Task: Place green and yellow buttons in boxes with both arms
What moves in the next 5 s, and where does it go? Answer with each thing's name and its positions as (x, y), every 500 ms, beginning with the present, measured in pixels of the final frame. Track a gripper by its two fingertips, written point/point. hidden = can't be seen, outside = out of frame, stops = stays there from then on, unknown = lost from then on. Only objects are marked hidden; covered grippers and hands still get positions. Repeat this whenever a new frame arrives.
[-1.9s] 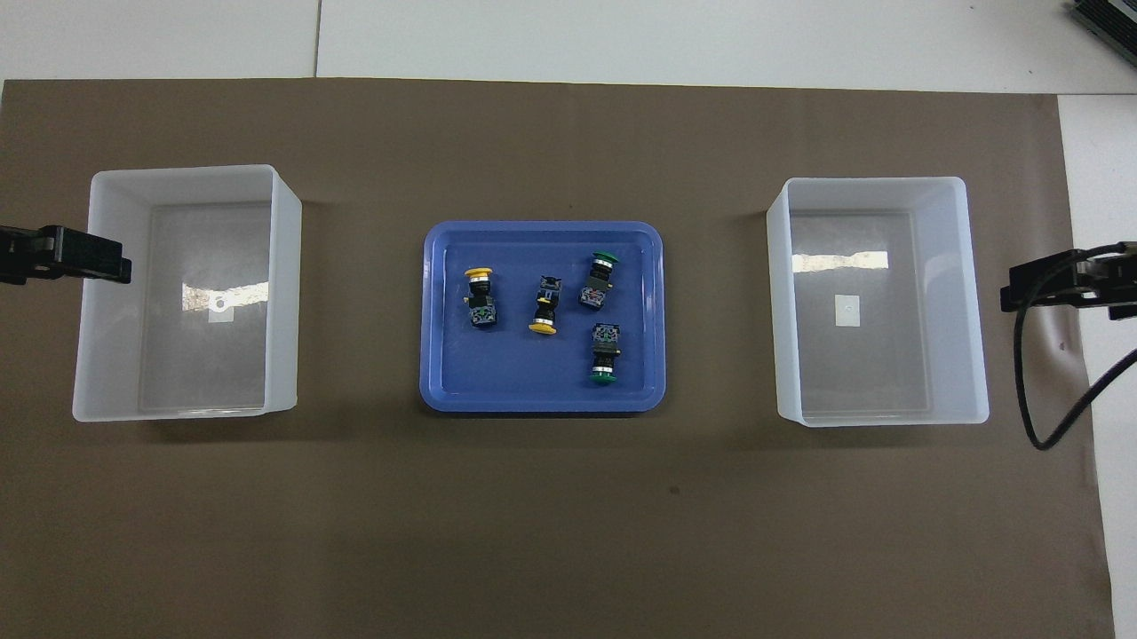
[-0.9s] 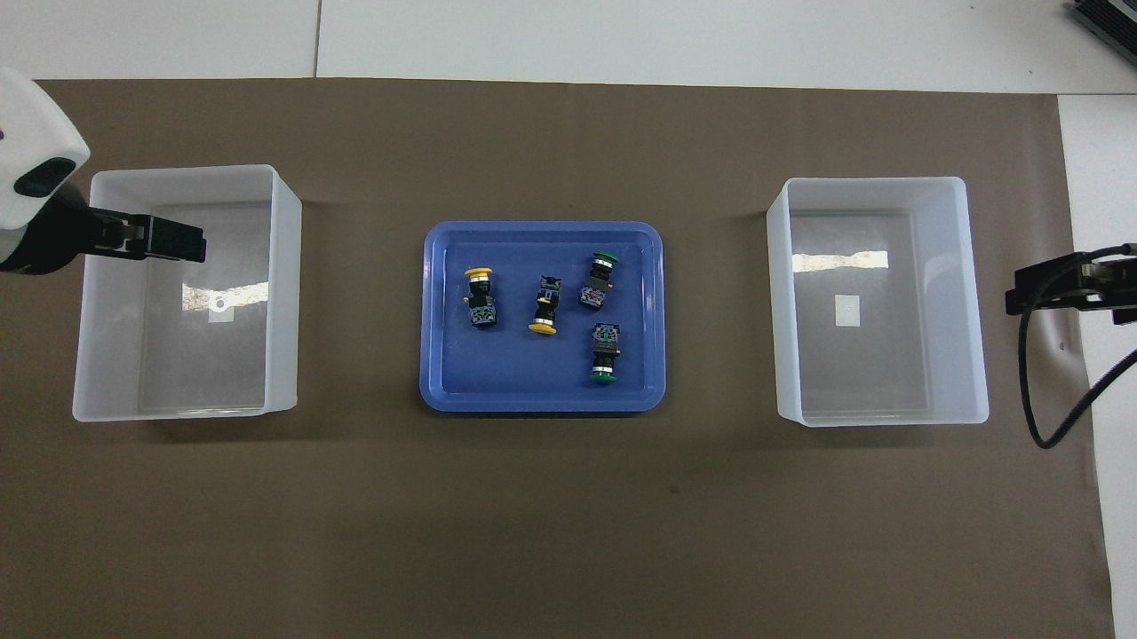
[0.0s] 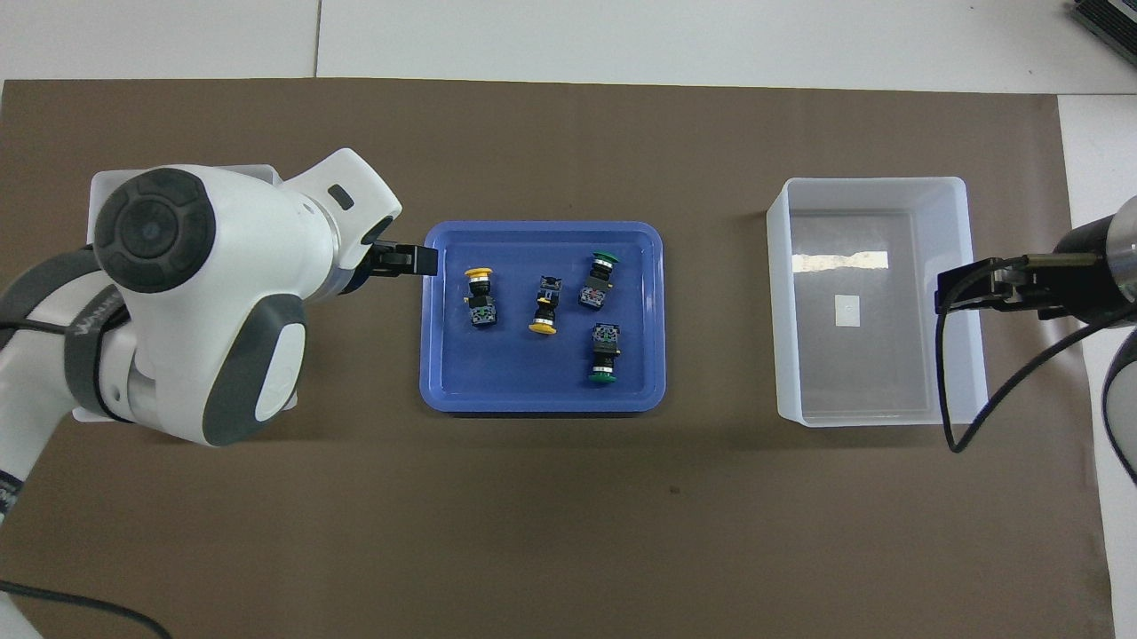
yellow push button: (480, 296) (480, 296) (480, 296) hidden hidden hidden (299, 229) (209, 233) (198, 245) (221, 245) (227, 245)
green push button: (606, 353) (606, 353) (606, 353) (606, 353) (606, 353) (606, 353) (606, 353) hidden hidden hidden (759, 282)
robot's left gripper: (418, 259)/(342, 255) (463, 287)/(393, 283) (493, 293)/(430, 295) (494, 296)/(435, 298) (496, 307)/(470, 308) (464, 279)/(436, 281) (307, 241)/(276, 246) (208, 249)/(176, 252) (207, 263)/(177, 263) (234, 259)/(207, 258) (239, 239)/(172, 237)
robot's right gripper: (1041, 306)/(944, 301) (1041, 306)/(944, 301) (1042, 306)/(945, 301) (1042, 307)/(944, 302) (999, 301)/(906, 297) (805, 292)/(724, 283) (652, 319)/(586, 310) (636, 345)/(575, 337) (618, 343)/(584, 339) (629, 325)/(601, 321) (778, 268)/(746, 267)

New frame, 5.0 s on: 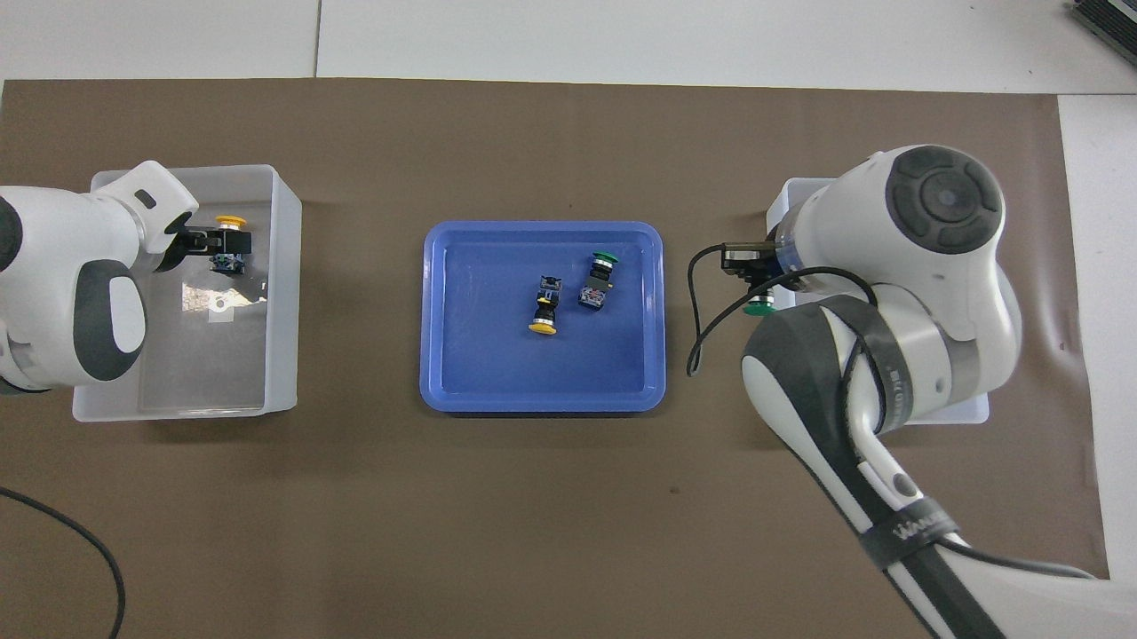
yellow push button: (545, 305) (545, 305) (545, 305) (545, 305) (536, 296) (433, 262) (249, 226) (171, 235) (184, 249) stops
green push button: (759, 282) (884, 285) (865, 294) (856, 296) hidden hidden (855, 296) (855, 296) (855, 296) (855, 296) hidden
green push button: (599, 280) (599, 280) (599, 280) (599, 280) (599, 280) (599, 280) (599, 280) hidden hidden hidden (824, 254)
robot's left gripper: (239, 239)/(172, 237) (334, 228)/(261, 224) (489, 273)/(421, 271) (562, 294)/(508, 292) (549, 293)/(528, 293) (462, 246)/(439, 248) (235, 202)/(209, 205) (175, 225)/(150, 226) (210, 235)/(157, 236) (200, 239)/(127, 238) (203, 272)/(118, 274)
robot's right gripper: (778, 268)/(746, 267) (904, 270)/(875, 273) (883, 278)/(856, 281) (904, 265)/(840, 274) (868, 256)/(798, 256) (765, 273)/(697, 256) (653, 278)/(592, 253) (620, 296)/(562, 274) (605, 297)/(578, 286) (632, 281)/(605, 271) (811, 269)/(777, 268)

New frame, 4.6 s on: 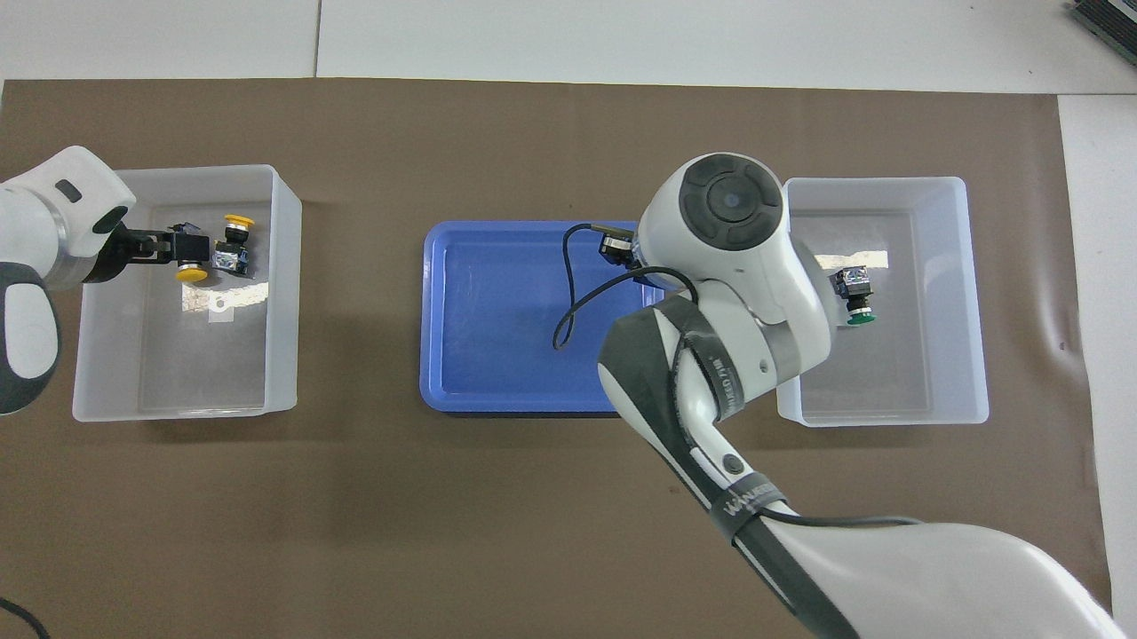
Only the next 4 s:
green push button: hidden (824, 254) (864, 324) (851, 336) (828, 339) stops
robot's left gripper: (200, 249)/(123, 248) (185, 265)/(95, 267) (100, 230)/outside (116, 267)/(16, 273) (117, 297)/(16, 303) (100, 281)/outside stops
robot's right gripper: (671, 272)/(641, 263) (849, 276)/(816, 279) (884, 336)/(856, 341) (867, 348)/(840, 351) (865, 338)/(818, 343) (937, 292)/(861, 299) (1066, 282)/(970, 289) (1108, 301)/(1007, 305) (1106, 301)/(1005, 306)

